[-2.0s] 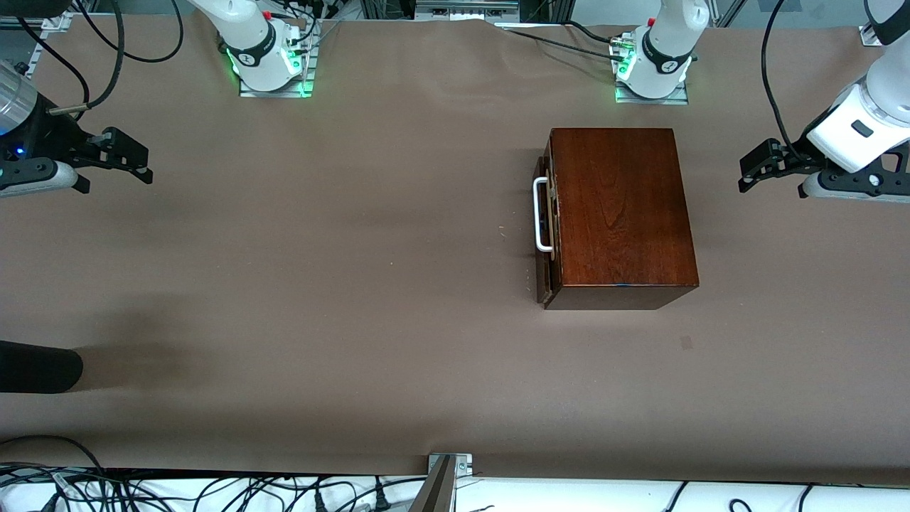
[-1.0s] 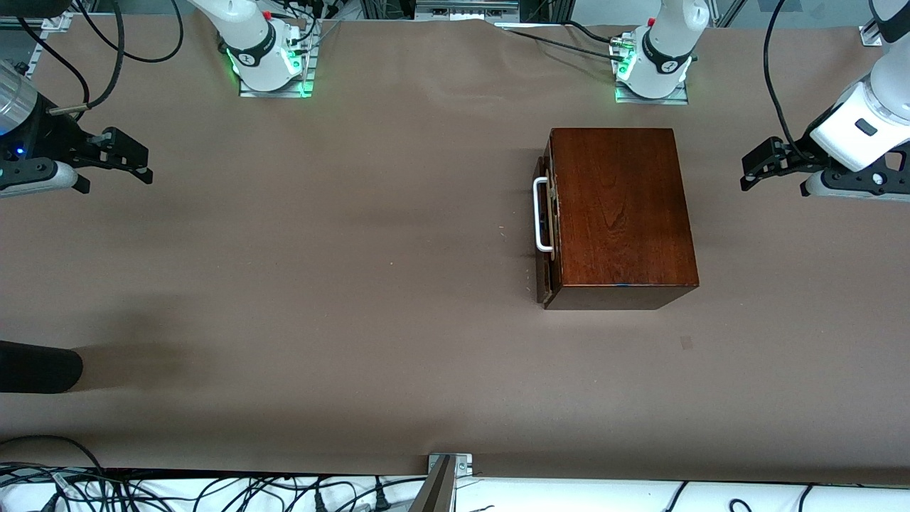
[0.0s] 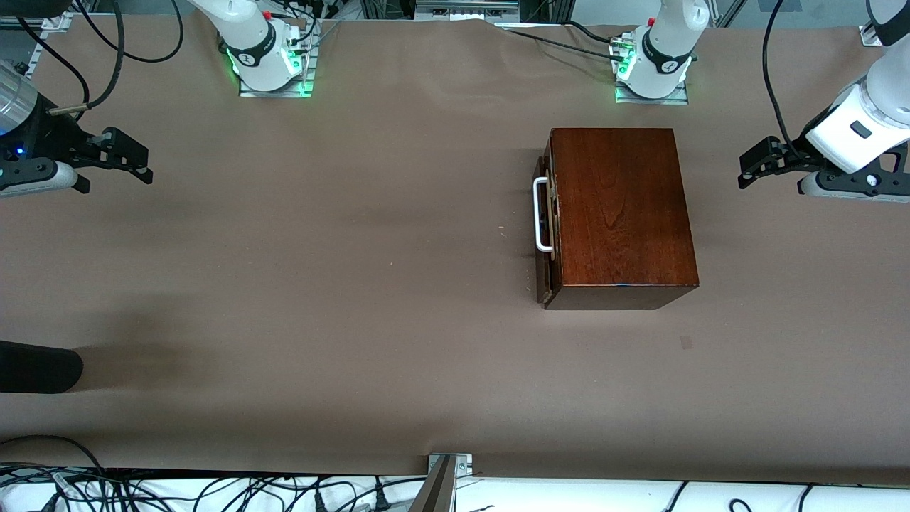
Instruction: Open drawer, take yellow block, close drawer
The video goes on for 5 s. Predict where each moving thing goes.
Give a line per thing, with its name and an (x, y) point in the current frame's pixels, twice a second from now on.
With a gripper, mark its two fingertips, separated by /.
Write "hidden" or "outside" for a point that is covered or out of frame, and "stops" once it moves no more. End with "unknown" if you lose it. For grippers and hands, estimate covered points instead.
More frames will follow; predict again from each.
wooden drawer with white handle: (606, 218) (606, 218) (606, 218) (606, 218) (606, 218) (606, 218) (606, 218) (606, 218) (600, 218) (593, 218) (572, 218)
yellow block: hidden hidden hidden hidden hidden hidden hidden hidden hidden (555, 198) (536, 196)
robot's left gripper: (747, 177)/(805, 182) (735, 173)/(791, 179) (656, 184)/(712, 196) (560, 200)/(610, 206) (517, 203)/(563, 208) (513, 205)/(556, 207) (508, 208)/(549, 209) (501, 210)/(541, 210) (500, 214)/(538, 214) (484, 215)/(522, 216) (460, 215)/(499, 216)

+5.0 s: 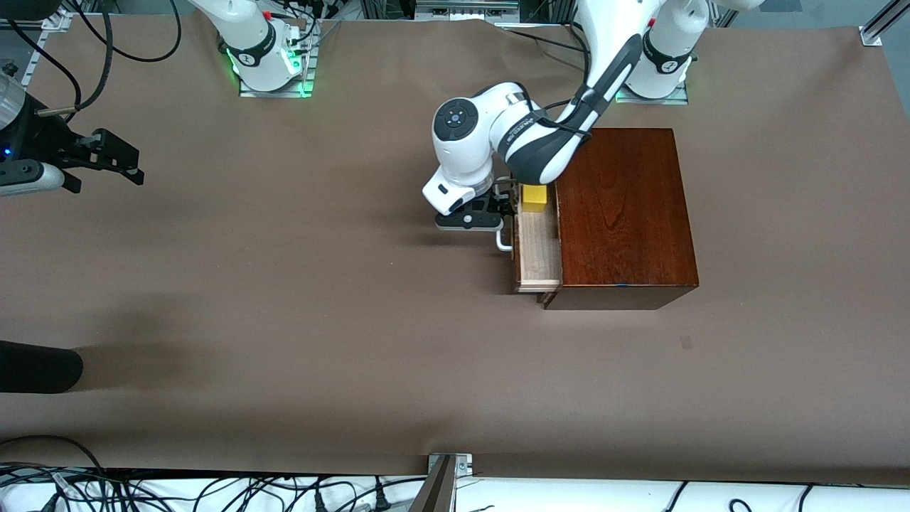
robot's left gripper: (458, 215)/(497, 216) (449, 219)/(488, 218) (445, 217)/(485, 216) (485, 189)/(531, 183) (608, 201)/(663, 204) (722, 208)/(779, 220) (781, 201)/(845, 206) (773, 191)/(834, 197) (770, 189)/(830, 194) (766, 184)/(826, 190) (763, 177)/(822, 183)
robot's right gripper: (81, 187)/(139, 180) (81, 187)/(139, 180) (81, 187)/(139, 180) (85, 187)/(142, 180) (114, 192)/(170, 182) (263, 180)/(310, 154) (433, 166)/(459, 130) (506, 197)/(515, 161) (522, 201)/(526, 165) (517, 208)/(520, 173) (517, 214)/(519, 180)

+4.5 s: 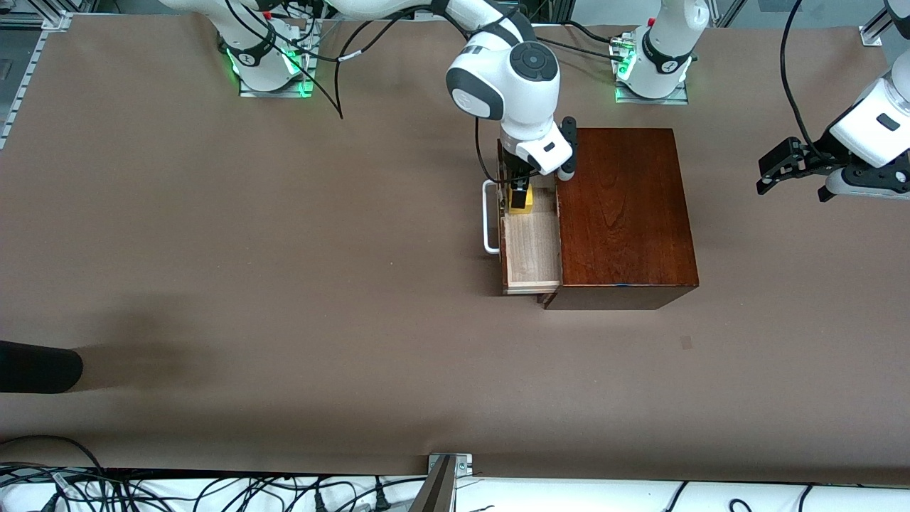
wooden drawer with white handle: (556, 218) (556, 218) (556, 218) (556, 218) (556, 218) (556, 218) (556, 218) (556, 218) (576, 218) (597, 218) (601, 218)
yellow block: (520, 198) (521, 199) (522, 201) (525, 167) (438, 180) (279, 252) (216, 259) (231, 268) (241, 263) (251, 256) (252, 255)
robot's left gripper: (767, 185)/(827, 190) (763, 177)/(823, 183) (757, 176)/(817, 183) (753, 169)/(812, 177) (710, 155)/(764, 167) (584, 121)/(626, 148) (499, 141)/(520, 183) (453, 177)/(452, 216) (489, 183)/(488, 222) (524, 181)/(527, 220) (533, 183)/(537, 223)
robot's right gripper: (518, 207)/(520, 172) (517, 213)/(519, 179) (516, 214)/(518, 193) (516, 184)/(520, 161) (424, 195)/(438, 169) (262, 264)/(288, 239) (197, 262)/(225, 246) (217, 270)/(241, 260) (230, 261)/(252, 256) (240, 256)/(261, 254) (242, 254)/(265, 253)

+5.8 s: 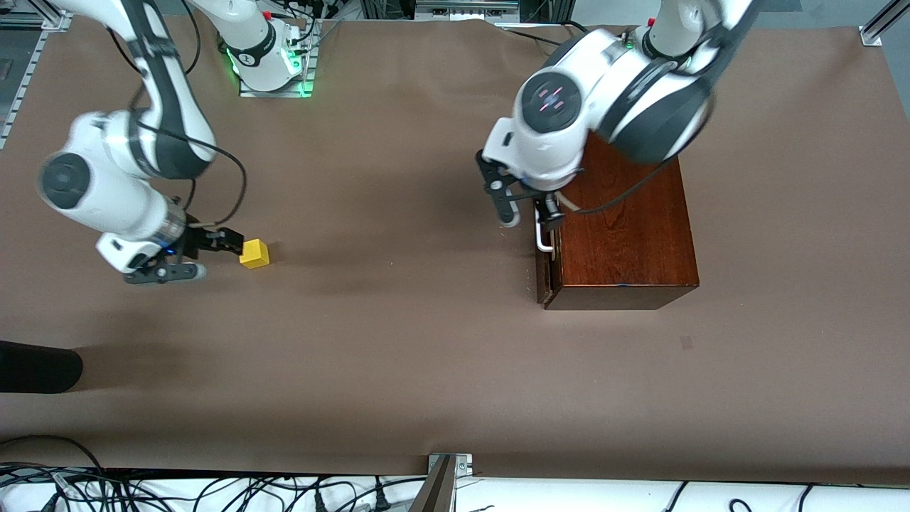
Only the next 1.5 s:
robot's left gripper: (534, 178)/(552, 220) (644, 202)/(685, 242) (720, 220)/(781, 243) (767, 196)/(826, 197)
robot's right gripper: (197, 255)/(238, 251) (147, 210)/(196, 205) (104, 177)/(156, 171) (83, 183)/(138, 178)

